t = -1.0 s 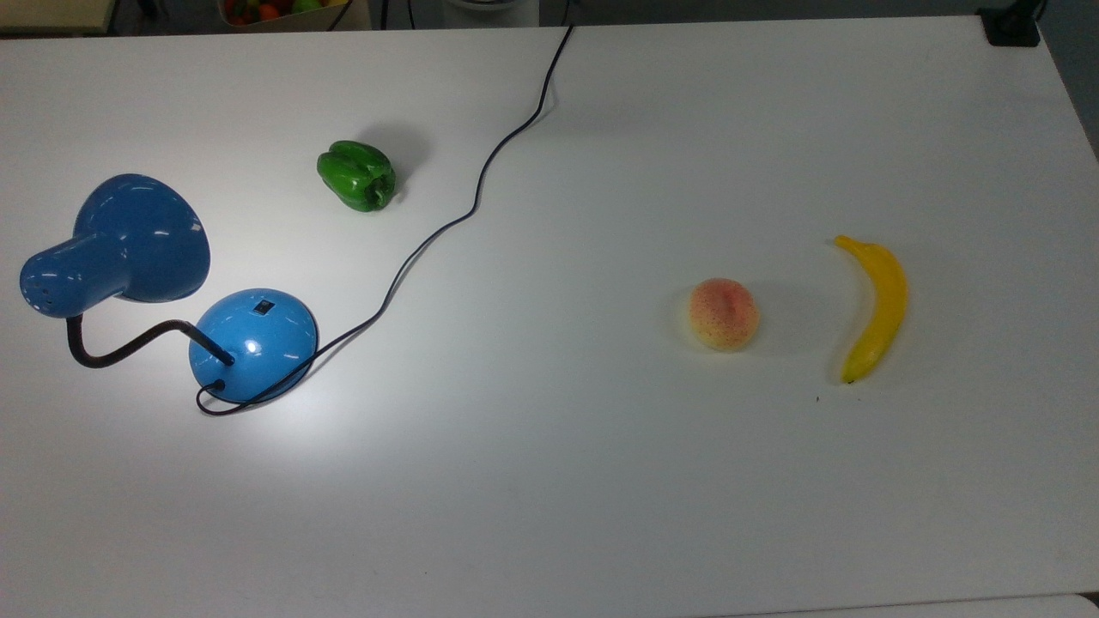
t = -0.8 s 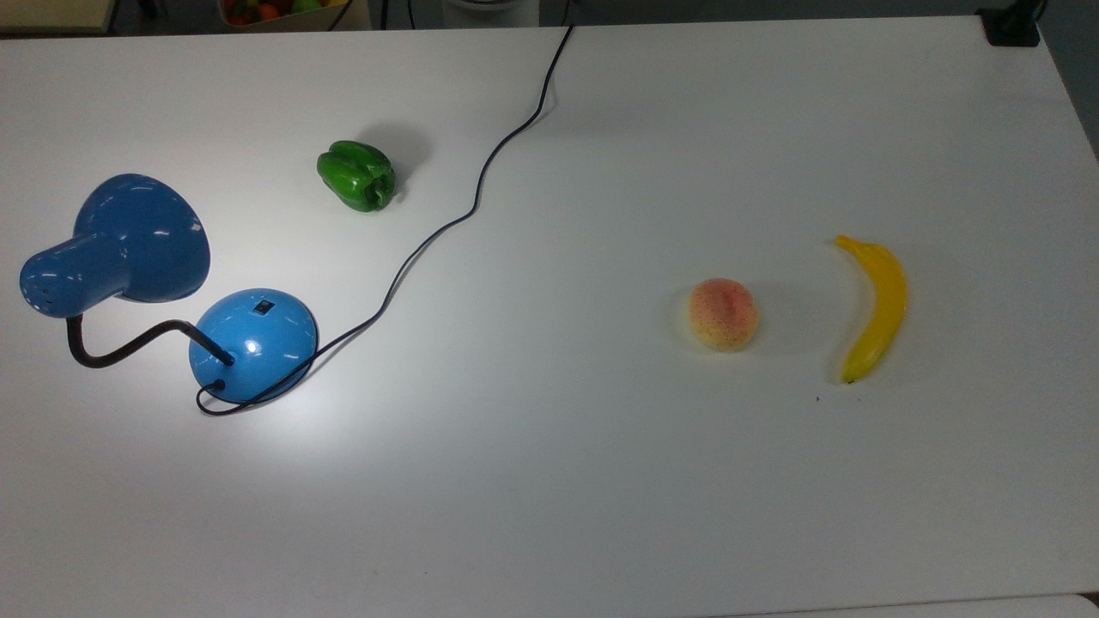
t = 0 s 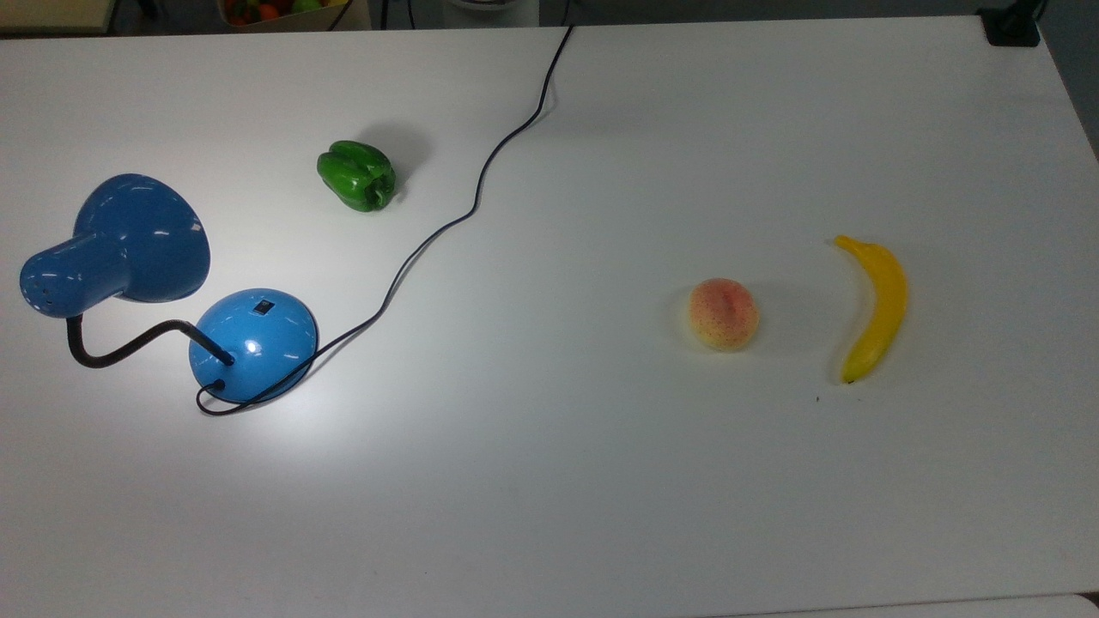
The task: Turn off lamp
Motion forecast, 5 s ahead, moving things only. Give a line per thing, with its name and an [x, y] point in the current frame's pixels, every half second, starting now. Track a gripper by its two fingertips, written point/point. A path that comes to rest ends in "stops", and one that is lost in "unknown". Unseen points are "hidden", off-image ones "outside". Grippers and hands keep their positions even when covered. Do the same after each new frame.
gripper: outside outside [420, 3]/[477, 4] [448, 8]/[449, 8] [409, 29]/[410, 29] [364, 96]/[365, 96] [327, 170]/[327, 170] [293, 226]/[294, 226] [281, 259]/[282, 259] [269, 282]/[270, 283] [265, 296]/[265, 296]

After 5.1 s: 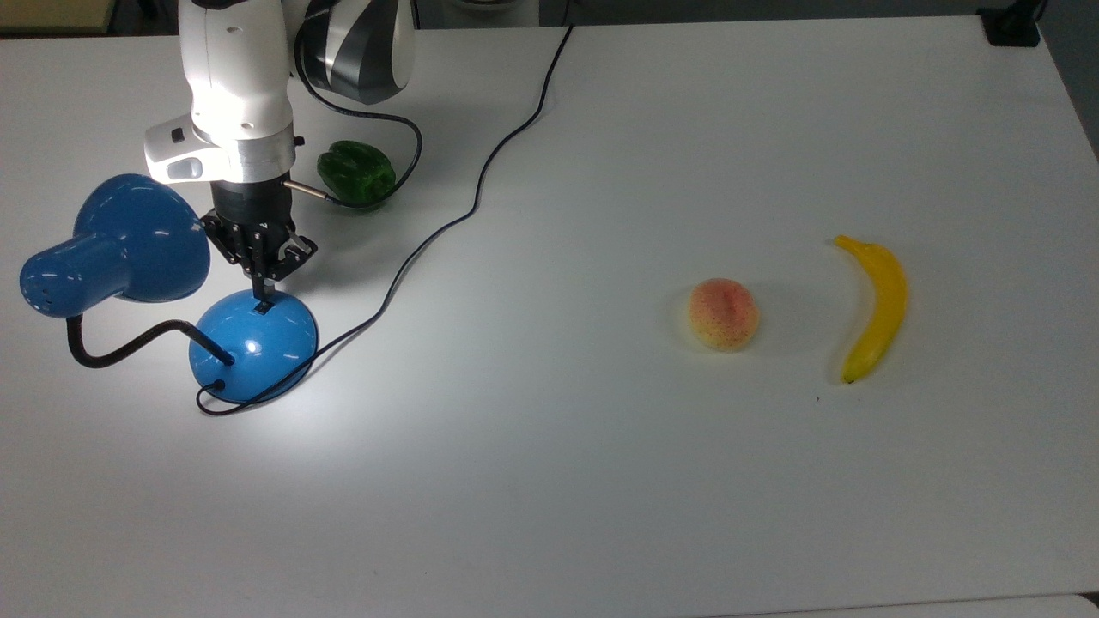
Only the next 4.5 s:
gripper: [265, 298]/[266, 298] [266, 300]/[267, 300] [262, 303]/[262, 303] [262, 303]/[263, 303] [277, 283]/[278, 284] [293, 244]/[294, 245] [373, 171]/[374, 171] [451, 77]/[452, 77] [445, 22]/[455, 22] [387, 9]/[467, 13]

